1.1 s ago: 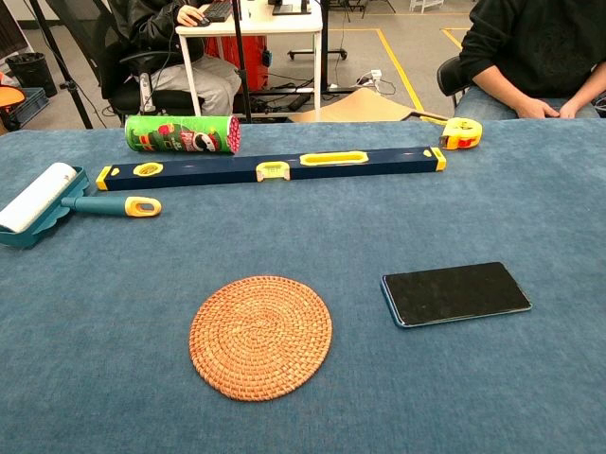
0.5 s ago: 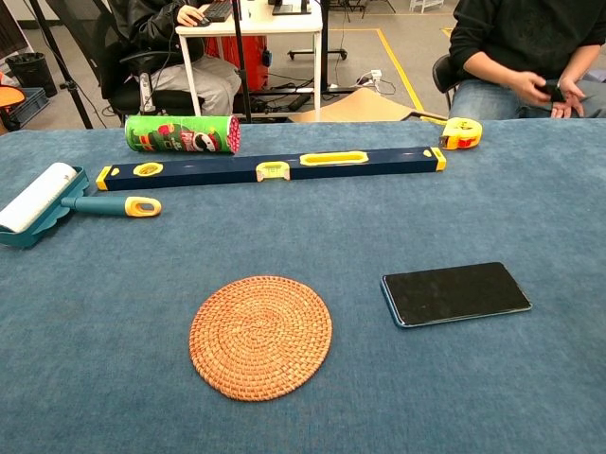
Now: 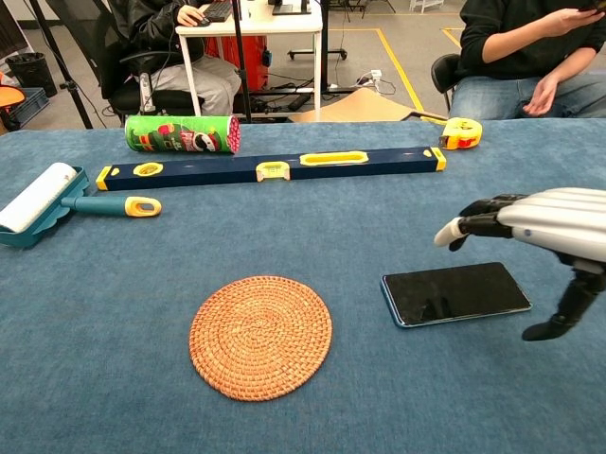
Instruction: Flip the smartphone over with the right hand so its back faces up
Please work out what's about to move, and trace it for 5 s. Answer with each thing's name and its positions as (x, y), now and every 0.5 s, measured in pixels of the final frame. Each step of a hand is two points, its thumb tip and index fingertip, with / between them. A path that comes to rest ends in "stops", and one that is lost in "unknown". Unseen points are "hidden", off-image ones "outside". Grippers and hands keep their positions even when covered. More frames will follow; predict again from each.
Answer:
light blue smartphone: (455, 294) (455, 294) (455, 294) (453, 292) (431, 268) (391, 216) (377, 190) (395, 218) (405, 254) (401, 271) (401, 271)
five-fingered robot hand: (525, 336)/(437, 242) (461, 324)/(399, 257) (442, 333)/(384, 273) (434, 327)/(382, 272) (414, 294)/(369, 234) (374, 214)/(359, 156) (376, 151)/(385, 122) (410, 177)/(407, 169) (439, 197)/(439, 172) (486, 167)/(498, 98) (604, 106)/(578, 49)
human hand of person in sweatshirt on the left: (597, 10)/(603, 14) (591, 2)/(604, 8) (590, 5)/(604, 8) (597, 4)/(604, 12) (586, 13)/(604, 19) (587, 11)/(604, 19) (583, 15)/(603, 24) (587, 14)/(603, 21) stops
human hand of person in sweatshirt on the right: (532, 103)/(526, 111) (521, 110)/(512, 117) (514, 106)/(507, 116) (516, 108)/(507, 117) (518, 111)/(510, 117) (517, 111)/(509, 117) (515, 111)/(509, 118) (516, 111)/(507, 117) (515, 111)/(507, 117) (518, 111)/(509, 117) (520, 110)/(511, 116)
human hand of person in leather jacket: (203, 16)/(206, 21) (203, 16)/(206, 21) (203, 16)/(206, 21) (203, 16)/(206, 21) (202, 15)/(205, 20) (199, 10)/(202, 13) (204, 3)/(213, 1) (212, 5)/(223, 3) stops

